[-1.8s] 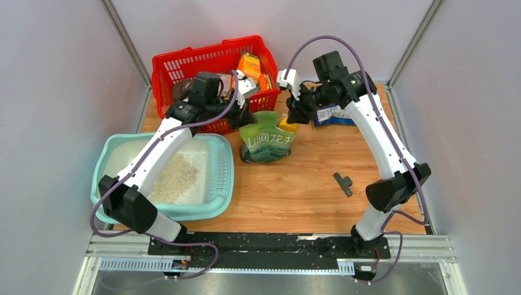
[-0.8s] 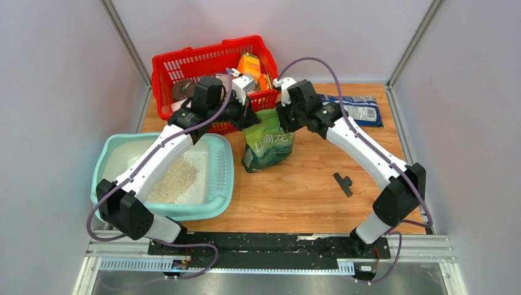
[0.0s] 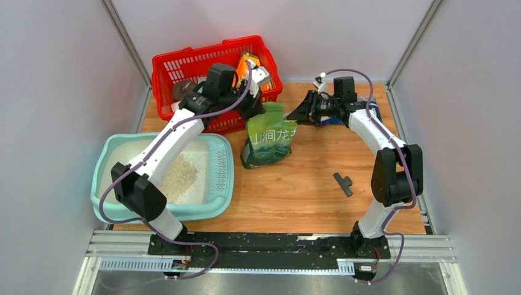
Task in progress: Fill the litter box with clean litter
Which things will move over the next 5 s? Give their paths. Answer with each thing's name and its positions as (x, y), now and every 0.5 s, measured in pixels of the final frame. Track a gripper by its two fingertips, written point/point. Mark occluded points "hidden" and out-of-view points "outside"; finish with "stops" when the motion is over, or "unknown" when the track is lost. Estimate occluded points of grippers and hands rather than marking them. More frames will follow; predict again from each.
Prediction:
yellow plastic scoop: (282, 123) (294, 114) (301, 114) (305, 113) (308, 107) (296, 110) (280, 116) (230, 127) (205, 139) (198, 139) (246, 81)
robot's left gripper: (265, 110)/(265, 110) (261, 107)/(261, 107) (263, 106)/(263, 106) (261, 109)/(261, 109) (260, 108)/(260, 108) (254, 87)/(260, 98) (221, 68)/(233, 81) (186, 83)/(201, 95) (179, 94)/(194, 106) (177, 95)/(193, 108) (199, 83)/(213, 97)
robot's right gripper: (288, 118)/(290, 120) (298, 108)/(299, 111) (313, 105)/(314, 109) (320, 102)/(319, 106) (327, 97)/(327, 101) (330, 97)/(329, 101) (297, 101)/(297, 105) (242, 113)/(243, 116) (207, 124)/(210, 124) (199, 139)/(202, 135) (255, 65)/(258, 63)

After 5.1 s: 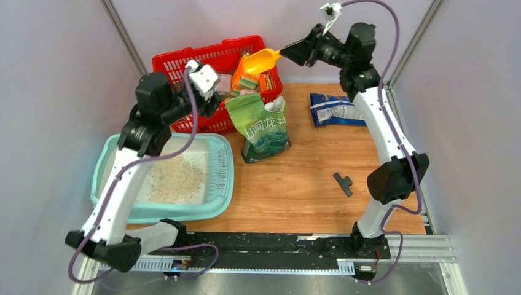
yellow plastic scoop: (264, 60) (298, 72) (296, 82) (288, 96) (281, 109) (278, 117) (277, 126) (275, 131) (267, 132) (278, 124) (285, 121)
green litter bag: (261, 129) (261, 129) (261, 130) (260, 135) (258, 137) stops
robot's left gripper: (215, 81)/(227, 94) (244, 88)/(251, 96) (248, 109)/(248, 109) (246, 116)/(246, 116) (245, 117)/(245, 117) (247, 115)/(247, 115) (251, 123)/(251, 123) (252, 123)/(252, 123) (252, 122)/(252, 122) (251, 117)/(251, 117) (252, 114)/(252, 114)
robot's right gripper: (280, 52)/(282, 50) (314, 63)/(316, 62) (314, 71)/(316, 69) (298, 86)/(301, 83) (286, 109)/(287, 103) (277, 112)/(280, 108) (279, 123)/(284, 120) (272, 129)/(277, 127) (265, 131)/(269, 131) (283, 117)/(285, 119) (295, 110)/(295, 113)

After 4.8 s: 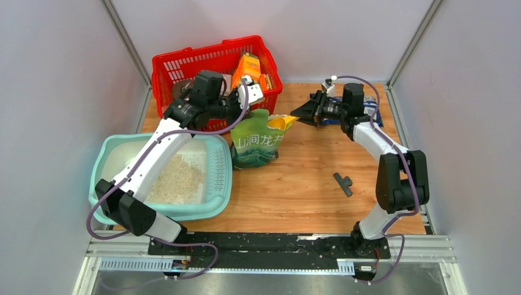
yellow plastic scoop: (284, 121) (288, 119) (290, 121) (291, 123) (291, 122) (295, 121) (299, 113) (297, 109) (261, 121) (217, 137) (198, 146)
robot's left gripper: (252, 114)/(252, 114) (251, 114)/(251, 114) (251, 115)/(251, 115) (252, 116)/(252, 116) (252, 115)/(252, 115) (253, 116)/(253, 116) (249, 113)/(249, 113) (249, 110)/(249, 110) (233, 71)/(244, 84) (162, 65)/(183, 75) (155, 86)/(176, 96)
robot's right gripper: (291, 113)/(292, 116) (300, 109)/(300, 112) (303, 114)/(302, 117) (304, 115)/(303, 119) (305, 114)/(304, 118) (312, 113)/(310, 116) (318, 105)/(317, 108) (319, 103)/(318, 107) (293, 102)/(292, 105) (230, 119)/(231, 122) (207, 129)/(208, 130)

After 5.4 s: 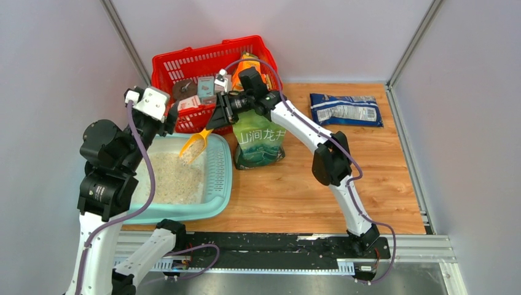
yellow plastic scoop: (197, 144) (200, 135) (204, 134) (203, 140) (214, 101) (269, 71) (294, 92) (295, 112) (288, 122) (285, 125) (282, 129)
robot's left gripper: (157, 88)/(178, 98) (165, 92)/(185, 103) (169, 92)/(188, 103) (172, 92)/(191, 103) (186, 96)/(201, 109) (226, 93)/(235, 105) (249, 110)/(252, 116) (253, 123)/(253, 123) stops
robot's right gripper: (208, 128)/(210, 128) (210, 123)/(212, 122) (213, 121)/(216, 119) (211, 130)/(214, 127) (218, 97)/(221, 95) (282, 54)/(286, 52) (310, 90)/(314, 87) (307, 105)/(309, 101) (297, 120)/(299, 115) (285, 119)/(290, 116) (284, 123)/(289, 121)

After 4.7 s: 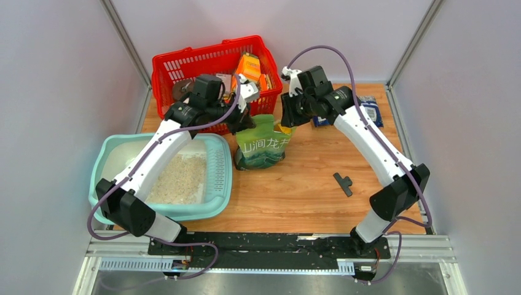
yellow plastic scoop: (284, 126) (279, 132) (277, 135) (277, 135) (277, 132) (289, 122) (292, 128) (293, 125) (294, 124) (297, 122) (298, 119)
robot's left gripper: (256, 125)/(256, 125) (257, 123)/(257, 123) (259, 124)/(259, 124) (262, 123)/(262, 123) (259, 122)/(259, 122) (258, 114)/(258, 114) (258, 116)/(258, 116) (256, 118)/(256, 118) stops
robot's right gripper: (283, 124)/(288, 122) (281, 127)/(287, 125) (278, 133)/(283, 131) (280, 135)/(283, 133) (280, 126)/(282, 128) (297, 116)/(298, 119) (301, 121)/(301, 124) (306, 117)/(306, 120) (307, 116)/(307, 120) (311, 113)/(310, 117) (316, 110)/(316, 114)

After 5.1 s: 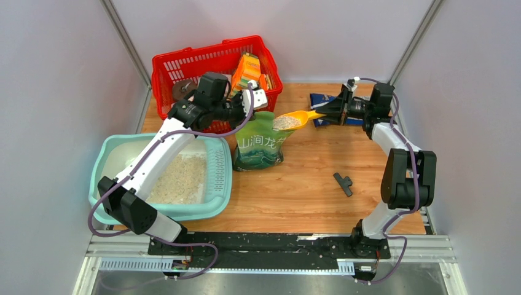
yellow plastic scoop: (299, 118) (298, 118) (299, 116) (293, 118) (273, 126) (233, 148) (196, 158) (197, 157) (196, 143) (200, 125) (212, 101)
green litter bag: (260, 142) (259, 142) (259, 141) (258, 140) (257, 140) (255, 142) (248, 146) (248, 146) (248, 144) stops
red shopping basket: (217, 84) (217, 84) (217, 84) (217, 84) (217, 84) (215, 84) (201, 80) stops
robot's left gripper: (254, 117)/(254, 117) (253, 116)/(253, 116) (253, 115)/(253, 115) (249, 109)/(249, 109) (237, 78)/(246, 91) (185, 71)/(201, 84) (167, 98)/(184, 110) (173, 104)/(189, 116) (174, 101)/(191, 113) (183, 97)/(199, 110) (199, 99)/(213, 111)
robot's right gripper: (316, 110)/(316, 114) (317, 109)/(317, 112) (318, 107)/(318, 111) (315, 108)/(314, 111) (291, 112)/(291, 115) (244, 129)/(245, 133) (207, 140)/(209, 142) (206, 141)/(209, 142) (206, 127)/(209, 126) (203, 123)/(206, 119) (242, 82)/(245, 79)

